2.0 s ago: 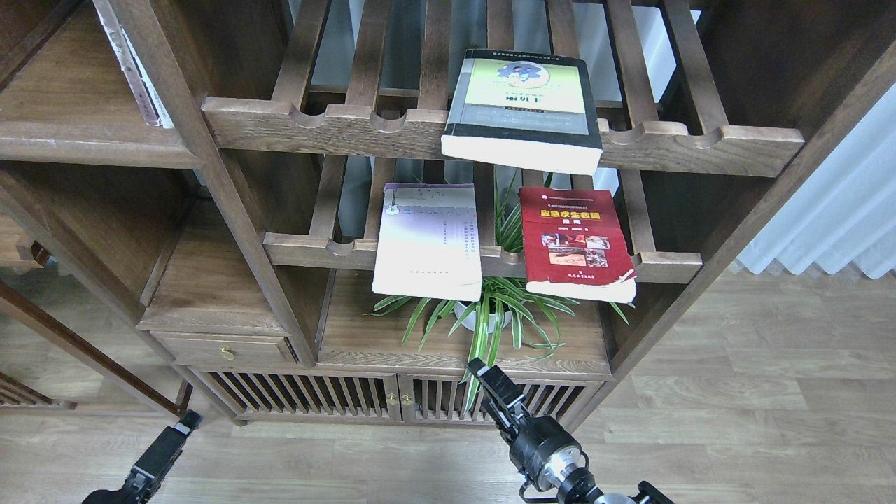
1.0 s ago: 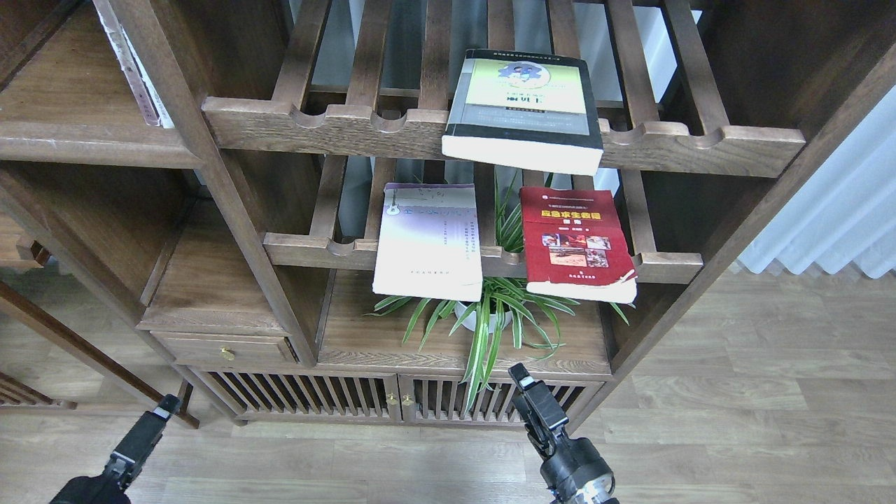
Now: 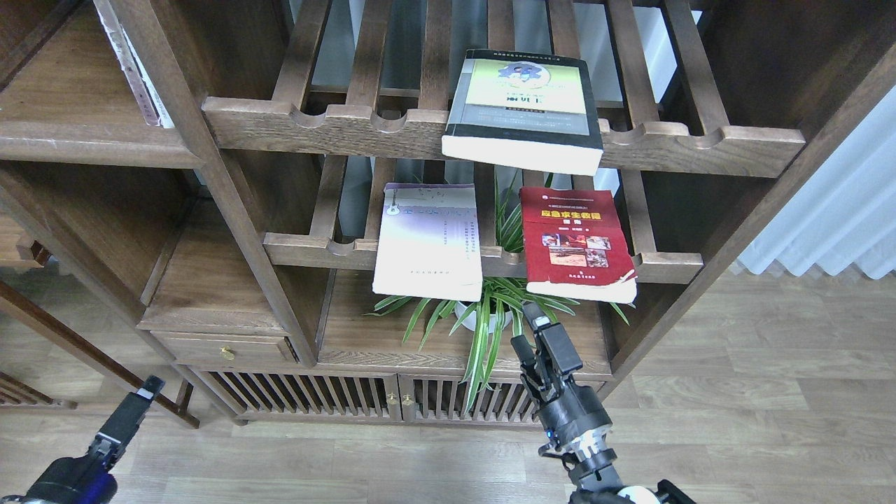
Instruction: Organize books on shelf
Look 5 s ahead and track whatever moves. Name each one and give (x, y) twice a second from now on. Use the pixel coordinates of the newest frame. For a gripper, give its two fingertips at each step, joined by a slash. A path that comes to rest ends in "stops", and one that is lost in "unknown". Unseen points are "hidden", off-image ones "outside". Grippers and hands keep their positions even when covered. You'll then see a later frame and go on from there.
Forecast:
red book: (577, 244) (577, 244) (577, 243) (574, 245) (562, 262) (555, 305) (525, 397) (500, 415) (481, 417) (434, 425) (402, 432)
robot's left gripper: (134, 377)/(192, 410) (121, 376)/(179, 409) (92, 357)/(153, 390) (81, 347)/(144, 379) (91, 350)/(153, 382) (141, 364)/(199, 395) (212, 372)/(264, 405) (250, 389)/(299, 425) (276, 387)/(326, 422) (318, 399)/(366, 435) (357, 403)/(392, 431)
robot's right gripper: (548, 317)/(493, 337) (572, 276)/(516, 289) (599, 268)/(554, 273) (580, 267)/(577, 267) (567, 289)/(563, 289) (562, 370)/(559, 370) (542, 418)/(539, 419) (511, 432)/(507, 434) (497, 432)/(493, 434) (449, 443)/(444, 446) (421, 452)/(416, 456)

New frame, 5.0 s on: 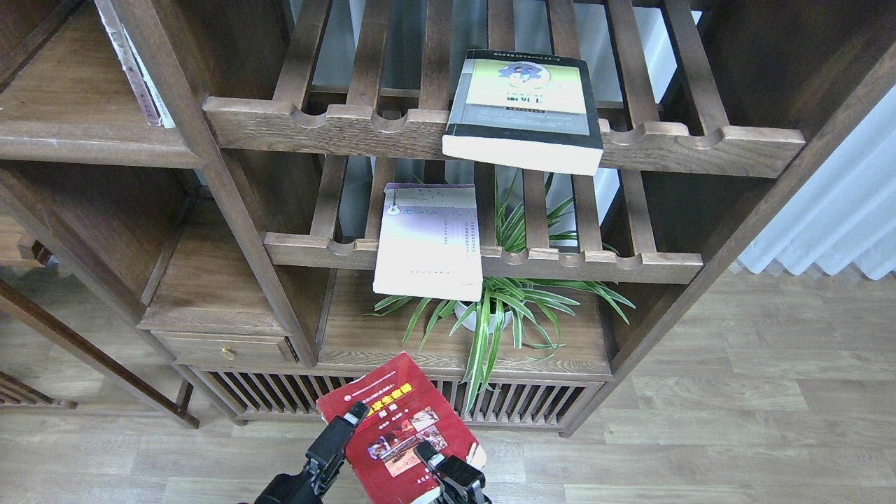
red book: (400, 433) (399, 440) (377, 443) (258, 403) (70, 266) (10, 59) hidden hidden hidden hidden (74, 16)
robot's left gripper: (357, 404)/(391, 430) (381, 422)/(383, 424) (360, 424)/(362, 426) (258, 385)/(261, 387) (60, 264)/(63, 266) outside outside outside outside outside outside
robot's right gripper: (421, 452)/(416, 457) (421, 457)/(416, 462) (456, 443)/(405, 483) (466, 446)/(416, 487) (478, 442)/(429, 483) stops

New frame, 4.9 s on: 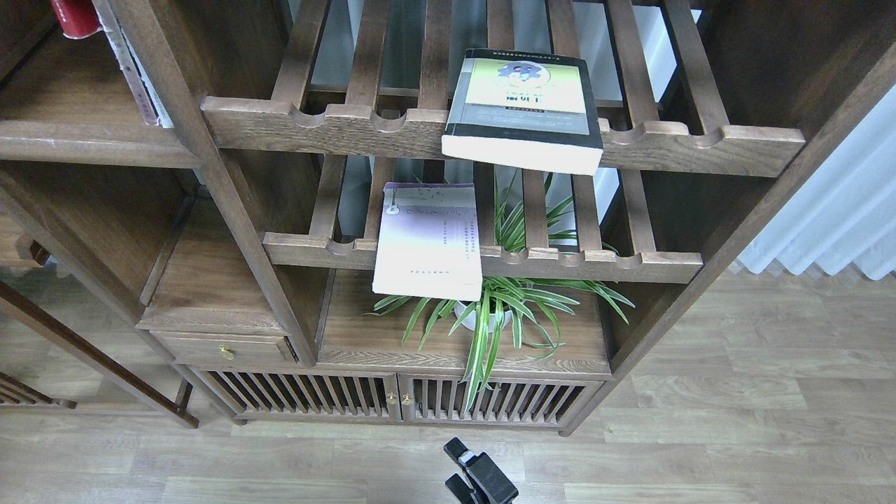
red book: (74, 11) (76, 46) (87, 48) stops
robot's left gripper: outside outside outside outside outside outside/(70, 247) (15, 267)/(99, 299) (32, 284)/(113, 313) (35, 289)/(115, 319) stops
robot's right gripper: (474, 444)/(425, 483) (474, 444)/(424, 483) (469, 440)/(419, 479) (466, 436)/(416, 474) (463, 438)/(413, 475) (462, 434)/(412, 472) (465, 416)/(415, 452) stops

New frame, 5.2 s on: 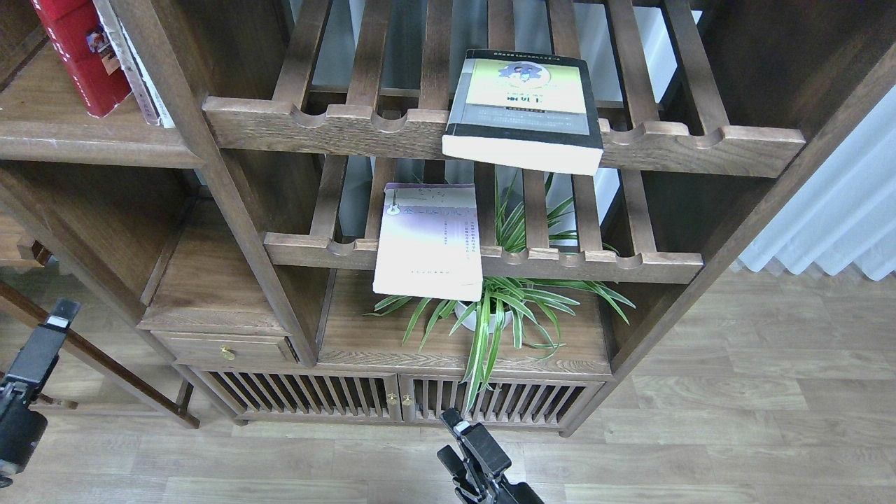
robot's left gripper: (35, 295)/(114, 325) (20, 312)/(100, 339) outside/(74, 361) outside/(66, 360) outside/(64, 363) outside/(69, 362) outside/(70, 363) outside/(66, 361) outside/(73, 354) outside/(66, 356) outside/(63, 352)
robot's right gripper: (468, 417)/(417, 452) (463, 414)/(410, 447) (587, 340)/(529, 361) (692, 274)/(626, 299) (724, 208)/(650, 235) (625, 261)/(556, 285) (538, 256)/(466, 289) (528, 188)/(448, 231) (525, 147)/(449, 189) (550, 109)/(473, 149) (552, 99)/(496, 127)

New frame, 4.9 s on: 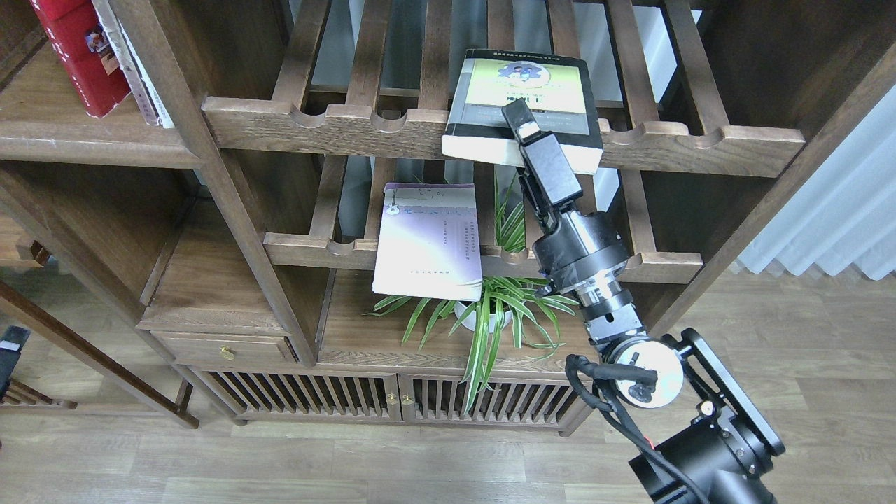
black and green book: (524, 109) (526, 104) (558, 108) (662, 215) (642, 278) (619, 340) (555, 379) (497, 390) (455, 412) (417, 436) (401, 429)
robot's left gripper: outside/(63, 353) outside/(56, 355) outside/(54, 359) outside/(67, 366) (33, 354)/(106, 378) (107, 374)/(169, 400) (212, 401)/(265, 430) (281, 397)/(333, 425) (356, 401)/(406, 432) (398, 414)/(422, 431) (411, 424)/(414, 427)
robot's right gripper: (549, 103)/(483, 136) (533, 112)/(529, 114) (566, 140)/(563, 141) (666, 261)/(663, 262) (714, 342)/(710, 342) (699, 409)/(696, 409) (589, 401)/(586, 402) (503, 412)/(501, 414) (462, 438)/(459, 439) (446, 453)/(443, 455) (470, 442)/(427, 481)

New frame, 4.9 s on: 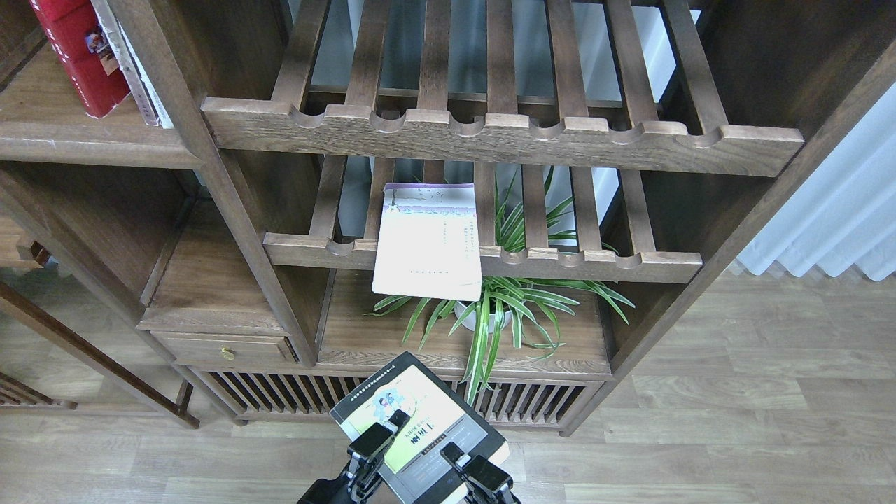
red book: (87, 48) (87, 48) (87, 48) (87, 48) (87, 48) (89, 48) (98, 47) (109, 49) (101, 51) stops
black and green book: (417, 433) (309, 408) (133, 334) (25, 199) hidden hidden hidden (81, 42) (66, 43) (47, 44) (38, 46)
robot's left gripper: (415, 423)/(419, 426) (310, 390)/(314, 393) (102, 281)/(107, 284) outside outside outside outside outside outside outside/(47, 213) outside/(60, 338)
robot's right gripper: (463, 444)/(432, 471) (461, 449)/(414, 496) (463, 451)/(416, 497) (464, 451)/(417, 497) (465, 451)/(417, 497) (465, 450)/(418, 496) (464, 450)/(417, 496) (464, 449)/(417, 495) (473, 442)/(424, 483) (484, 377)/(436, 415) (476, 321)/(429, 360)

